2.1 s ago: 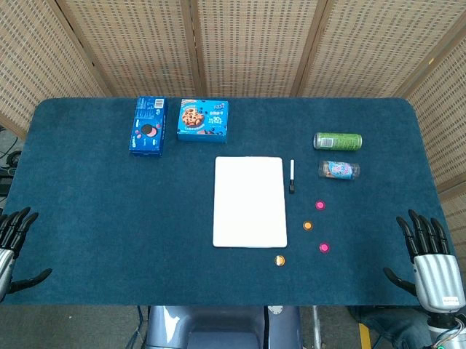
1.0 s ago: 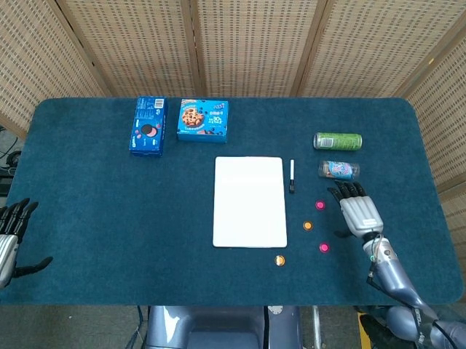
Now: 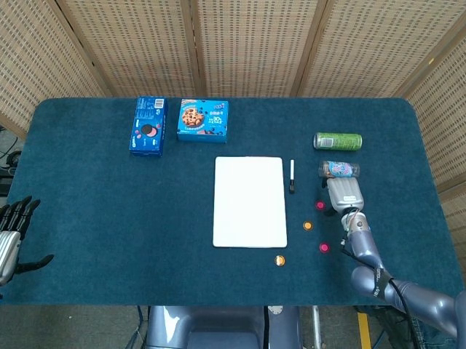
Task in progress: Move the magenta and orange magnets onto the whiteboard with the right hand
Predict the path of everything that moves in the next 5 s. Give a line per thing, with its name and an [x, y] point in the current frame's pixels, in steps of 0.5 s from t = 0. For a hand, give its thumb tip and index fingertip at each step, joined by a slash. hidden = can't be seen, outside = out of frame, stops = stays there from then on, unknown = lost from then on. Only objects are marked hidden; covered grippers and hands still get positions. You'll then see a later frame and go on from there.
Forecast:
magenta round magnet: [320, 205] [320, 205] [320, 205] [320, 205] [320, 205] [320, 206] [312, 205] [297, 201] hidden [242, 208] [242, 208]
right robot hand: [325, 213]/[323, 186] [323, 212]/[323, 193] [321, 211]/[320, 196] [320, 212]/[318, 200] [320, 212]/[317, 201] [321, 211]/[318, 201] [314, 211]/[310, 200] [299, 210]/[294, 196] [256, 214]/[249, 201] [244, 214]/[235, 188] [278, 224]/[267, 195]

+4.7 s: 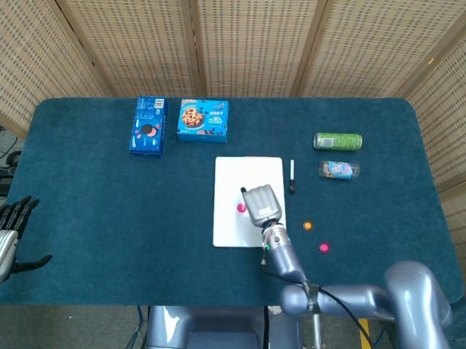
orange round magnet: [307, 225] [307, 225] [307, 225] [307, 225] [307, 225] [307, 226] [304, 226] [284, 222] [249, 229] [241, 230] [241, 230]
right robot hand: [255, 218]/[242, 189] [297, 229]/[289, 201] [312, 233]/[306, 209] [311, 233]/[305, 215] [310, 233]/[305, 218] [309, 233]/[305, 219] [306, 232]/[302, 220] [288, 231]/[282, 216] [252, 236]/[245, 217] [260, 238]/[249, 210] [306, 250]/[295, 221]

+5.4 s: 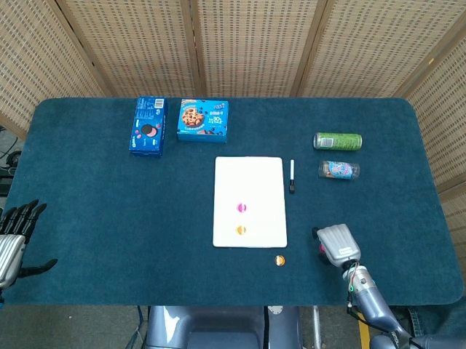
magenta round magnet: [324, 247] [324, 247] [324, 247] [324, 247] [324, 248] [315, 240] [293, 224] [278, 212] [272, 205] stops
right robot hand: [322, 257]/[315, 232] [322, 257]/[316, 234] [322, 255]/[317, 236] [323, 255]/[319, 239] [324, 255]/[320, 241] [316, 248]/[312, 233] [293, 232]/[290, 216] [279, 220]/[275, 205] [275, 213]/[269, 199] [281, 233]/[274, 209] [287, 261]/[279, 238]

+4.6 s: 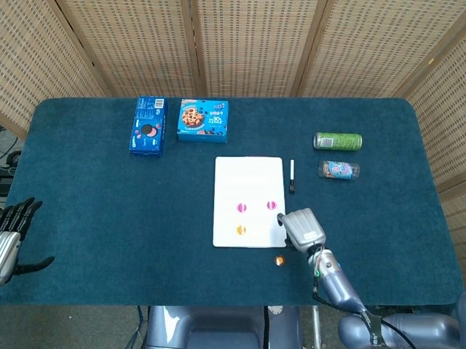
orange round magnet: [280, 260] [280, 260] [280, 260] [280, 260] [280, 260] [280, 262] [278, 259] [273, 236] [271, 231] [270, 227] [270, 227]
right robot hand: [287, 241]/[280, 218] [287, 266]/[279, 243] [283, 268]/[275, 246] [281, 267]/[273, 248] [281, 267]/[275, 250] [282, 268]/[277, 254] [281, 266]/[275, 249] [276, 244]/[271, 228] [274, 239]/[269, 223] [273, 235]/[268, 219] [273, 234]/[268, 219]

